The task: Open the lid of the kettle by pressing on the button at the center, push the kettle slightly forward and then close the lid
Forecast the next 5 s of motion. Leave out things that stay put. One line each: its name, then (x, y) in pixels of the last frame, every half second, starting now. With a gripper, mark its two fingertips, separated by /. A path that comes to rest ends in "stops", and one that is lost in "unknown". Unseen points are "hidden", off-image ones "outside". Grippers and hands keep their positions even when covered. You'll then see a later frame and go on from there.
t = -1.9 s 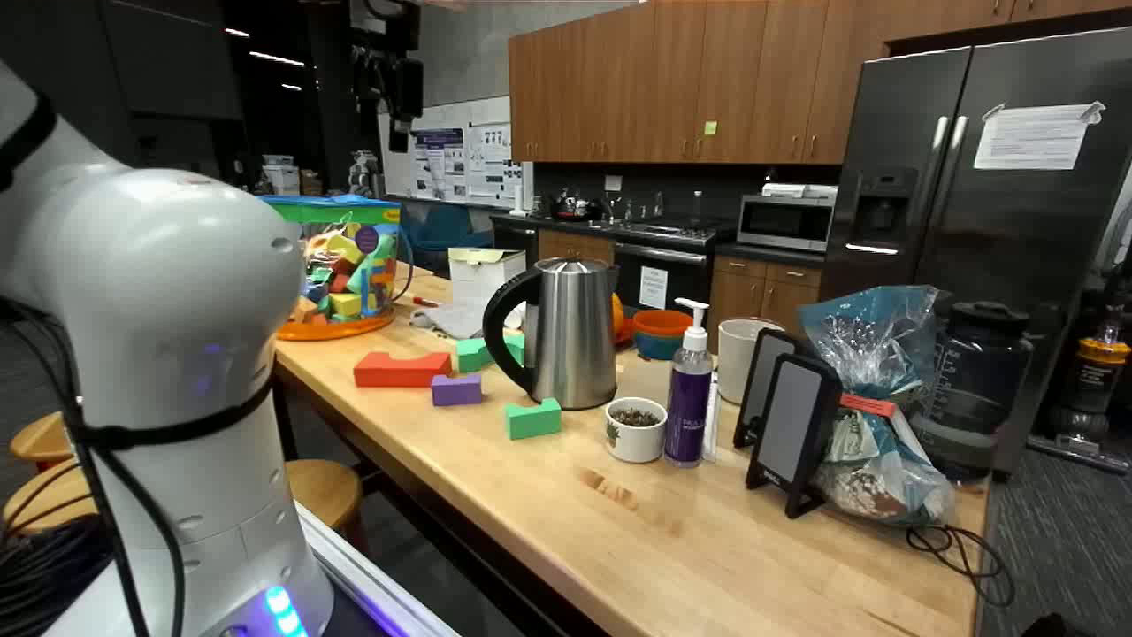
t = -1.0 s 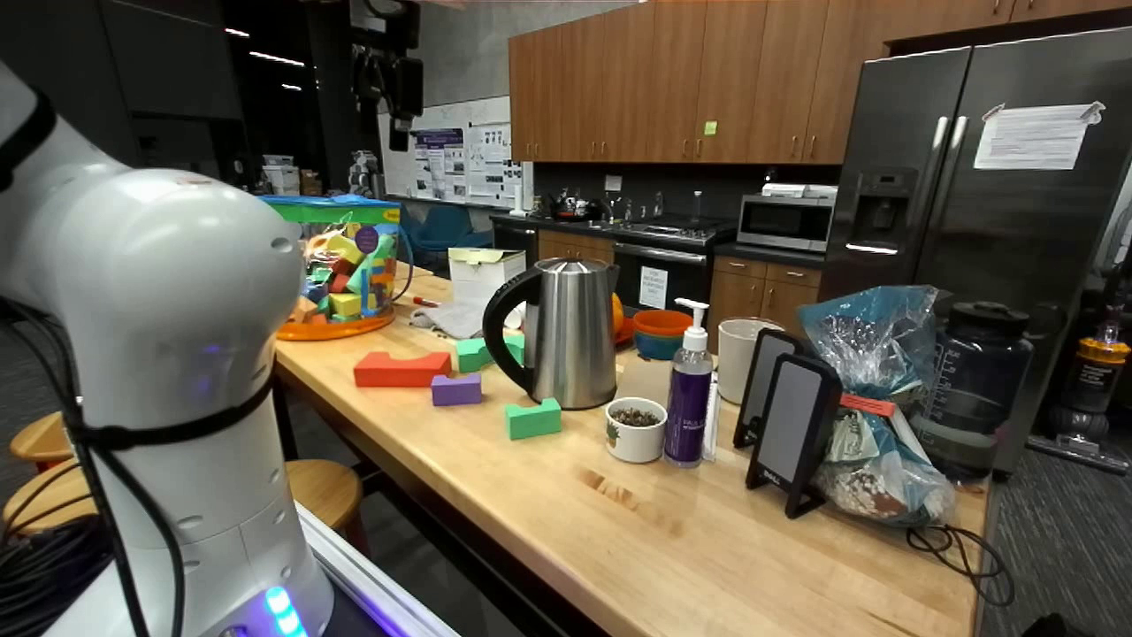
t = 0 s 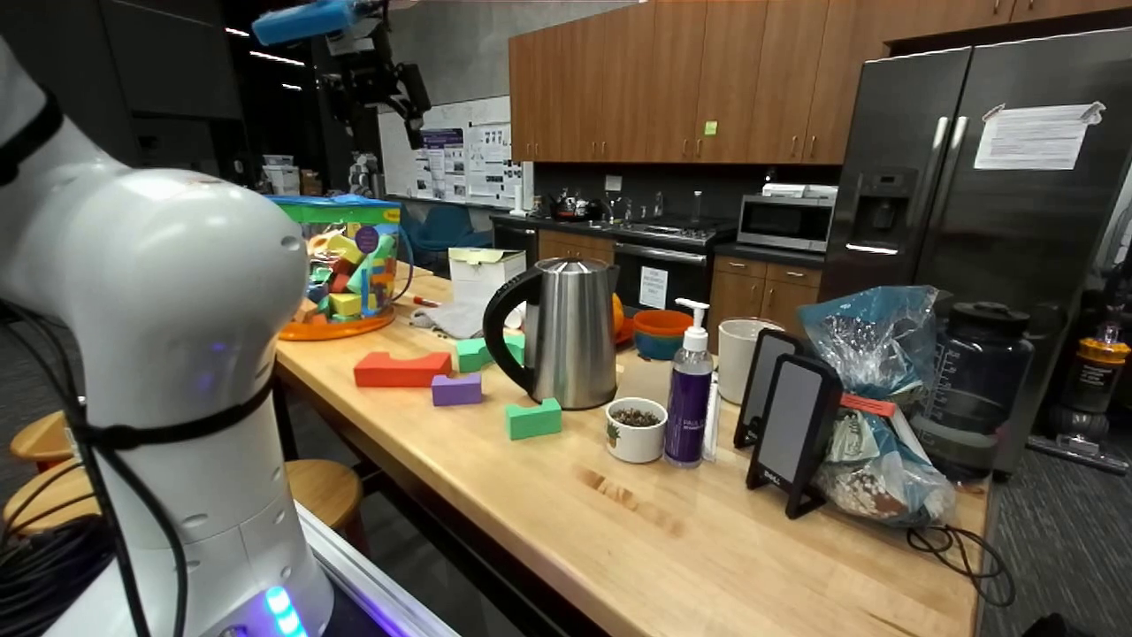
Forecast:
gripper: (419, 151)/(371, 156) (450, 166)/(403, 177) (451, 163)/(403, 175) (485, 136)/(440, 163) (546, 138)/(503, 171) (596, 176)/(553, 208) (607, 208)/(562, 238) (608, 209)/(562, 238) (607, 208)/(561, 237) (605, 221)/(560, 250) (615, 228)/(571, 257)

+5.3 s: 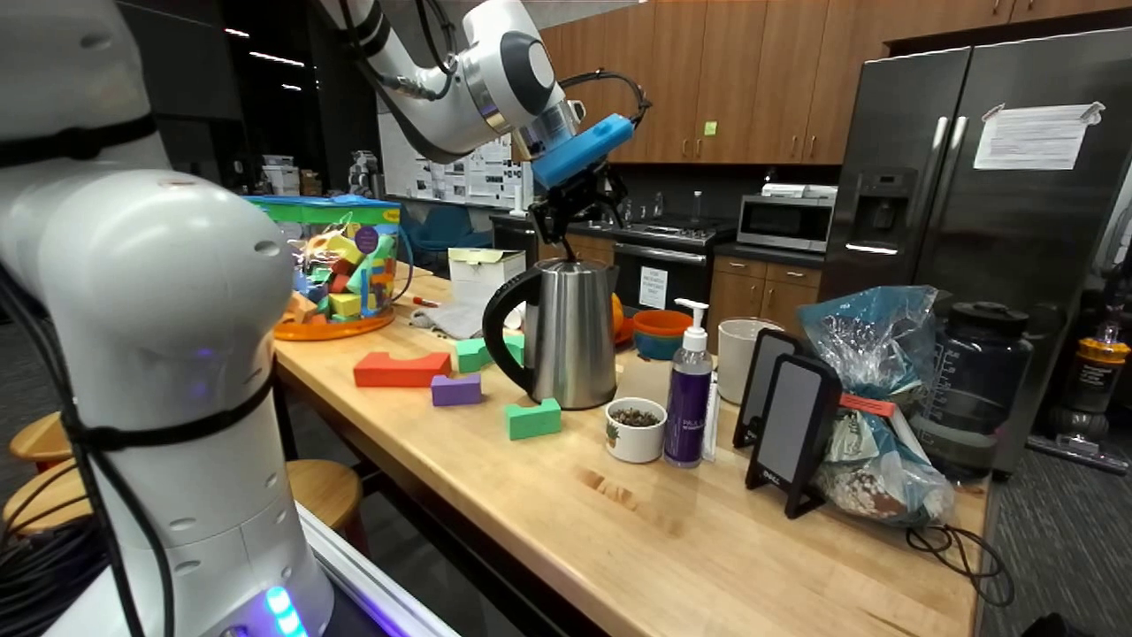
gripper: (619, 229)/(575, 258) (618, 231)/(574, 258) (618, 229)/(575, 256) (618, 199)/(574, 228) (605, 209)/(561, 236) (601, 223)/(558, 248) (605, 231)/(562, 255) (607, 235)/(564, 258) stops

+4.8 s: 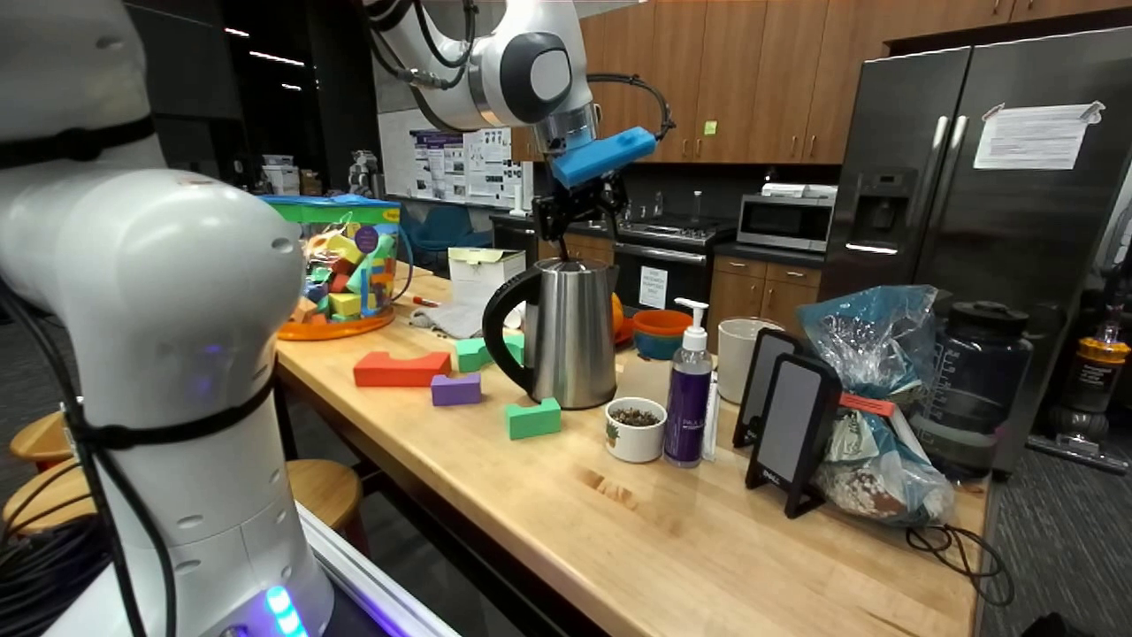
gripper: (612, 238)/(567, 259) (613, 240)/(567, 260) (614, 242)/(568, 260) (615, 226)/(570, 246) (615, 198)/(571, 223) (606, 184)/(562, 214) (585, 186)/(544, 222) (574, 177)/(537, 218) (570, 171)/(537, 212) (556, 190)/(521, 227) (515, 201)/(480, 228)

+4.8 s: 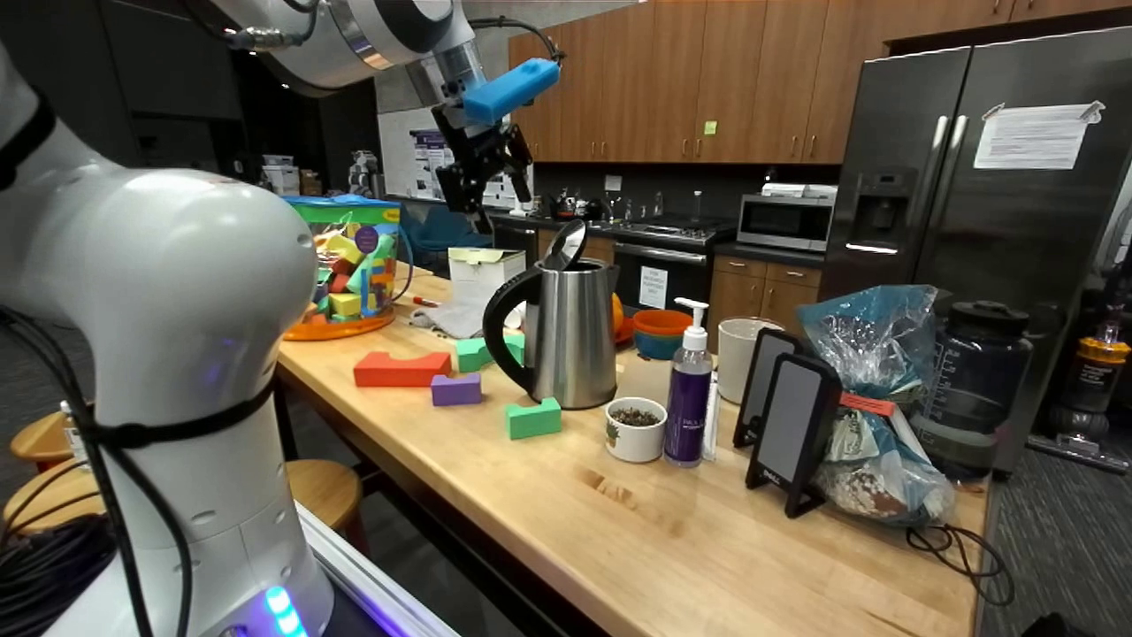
gripper: (526, 204)/(491, 234) (507, 217)/(476, 242) (490, 266)/(465, 289) (492, 267)/(472, 293) (496, 262)/(481, 290) (509, 261)/(495, 292) (509, 261)/(495, 291) (505, 259)/(492, 290) stops

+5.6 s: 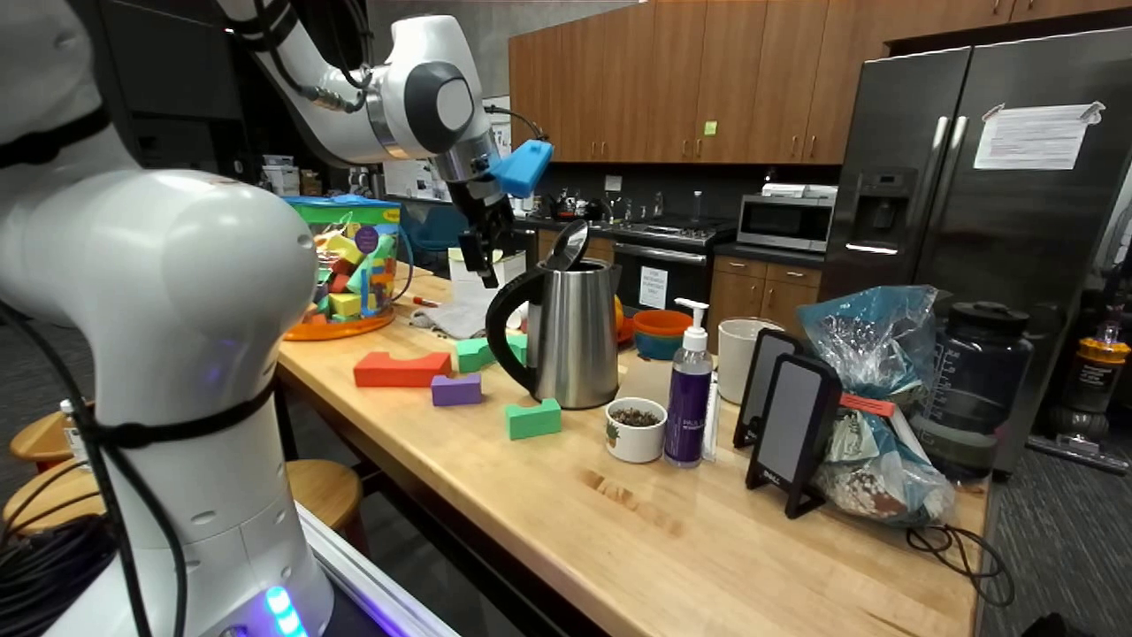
gripper: (510, 257)/(495, 287) (514, 259)/(498, 288) (516, 261)/(499, 290) (517, 260)/(500, 290) (518, 260)/(502, 290) (518, 260)/(502, 290) (510, 248)/(497, 279) (504, 230)/(493, 261) (515, 219)/(502, 252) (546, 200)/(528, 236) (567, 184)/(546, 225)

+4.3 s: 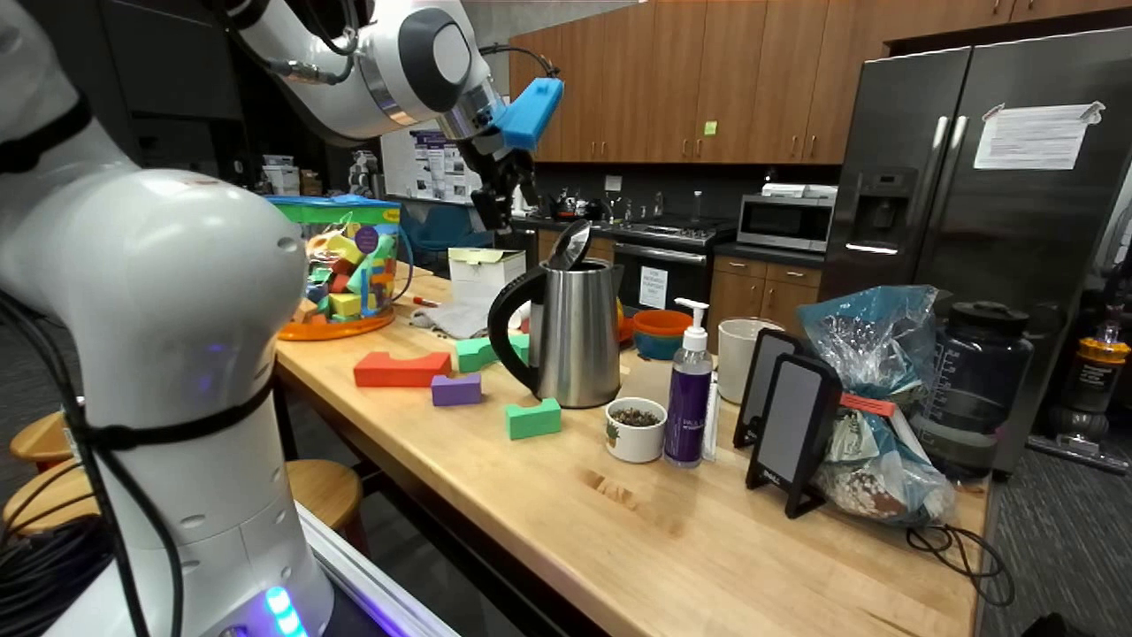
gripper: (534, 207)/(518, 242) (561, 189)/(541, 229) (577, 176)/(553, 218) (576, 184)/(553, 225) (573, 187)/(549, 227) (580, 184)/(554, 221) (593, 202)/(563, 232) (606, 205)/(575, 234) (610, 209)/(578, 235) (617, 214)/(584, 239) (620, 225)/(587, 247)

